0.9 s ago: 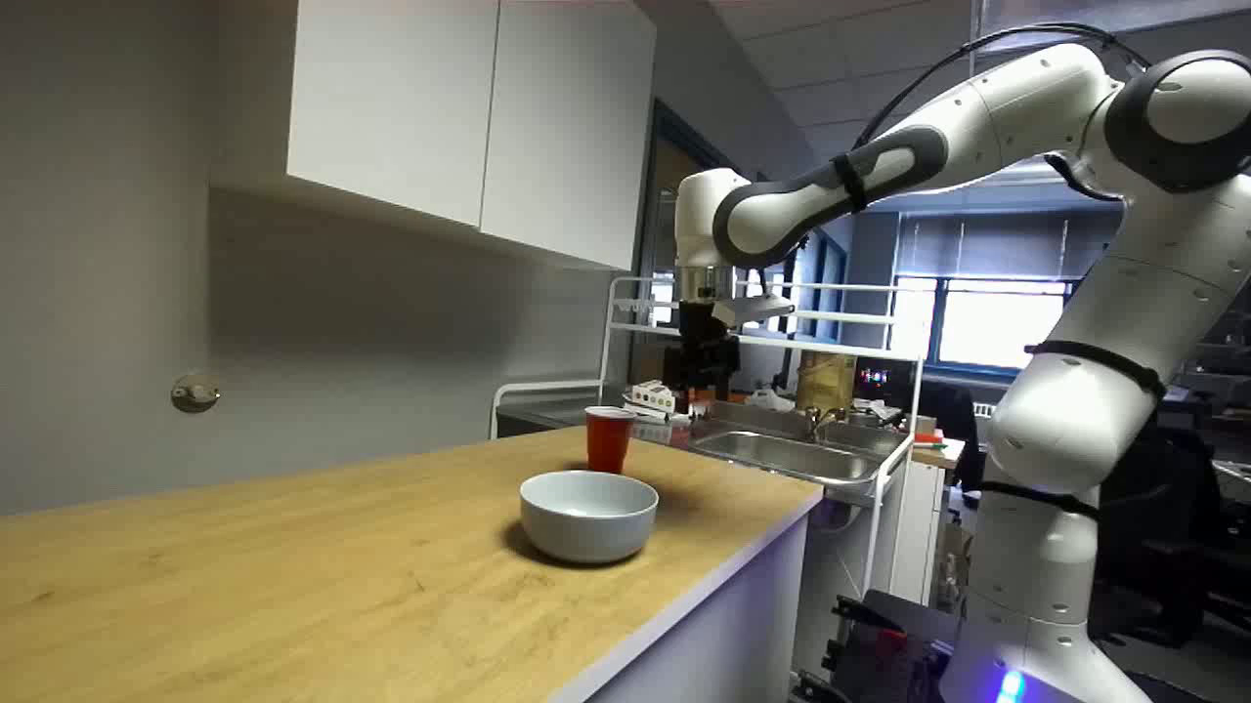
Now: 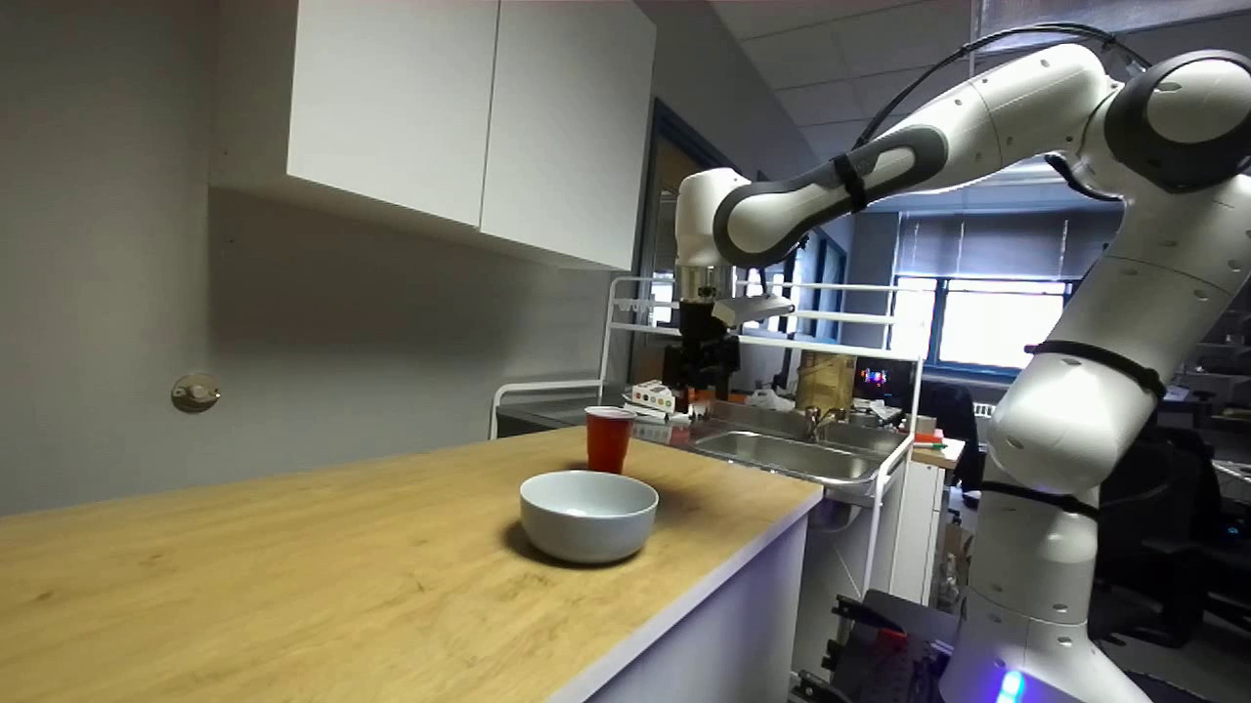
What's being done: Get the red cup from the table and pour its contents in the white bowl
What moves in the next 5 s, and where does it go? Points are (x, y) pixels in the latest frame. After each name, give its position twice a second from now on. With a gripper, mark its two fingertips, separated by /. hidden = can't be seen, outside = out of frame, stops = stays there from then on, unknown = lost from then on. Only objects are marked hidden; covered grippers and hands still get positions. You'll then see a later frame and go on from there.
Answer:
gripper: (718, 398)/(682, 410) (705, 374)/(668, 382) (678, 375)/(641, 378) (656, 404)/(619, 405) (639, 413)/(607, 414) (632, 425)/(621, 426) (621, 423)/(620, 423) (624, 420)/(623, 420) (628, 409)/(627, 410) (613, 414)/(612, 416) (618, 411)/(617, 412)

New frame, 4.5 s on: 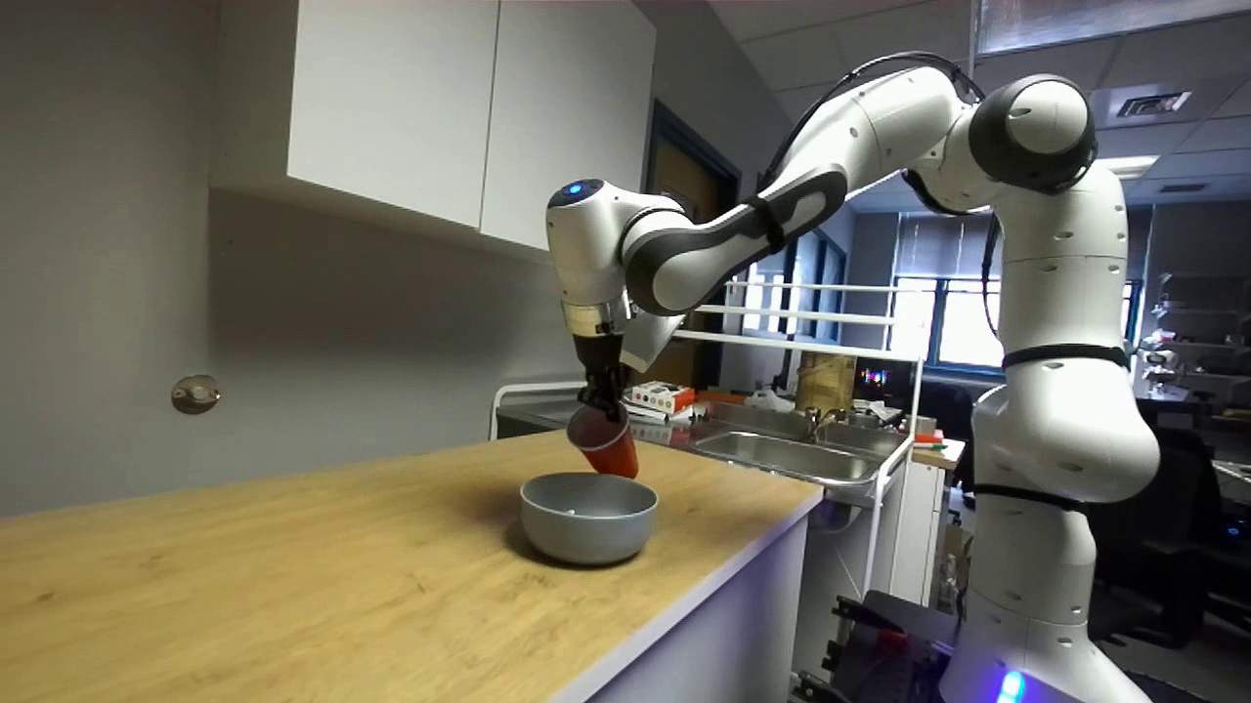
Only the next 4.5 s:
red plastic cup: (604, 441) (611, 434) (619, 427) (626, 420) (627, 425) (617, 422) (608, 414) (602, 410) hidden hidden
small brown pieces: hidden hidden hidden hidden hidden (608, 445) (594, 461) (581, 481) hidden hidden
gripper: (613, 414)/(613, 415) (617, 411)/(617, 412) (624, 404)/(623, 405) (636, 388)/(636, 389) (641, 392)/(641, 393) (626, 386)/(626, 387) (612, 377)/(612, 378) (609, 363)/(608, 365) (609, 352)/(608, 353) (608, 344)/(608, 346)

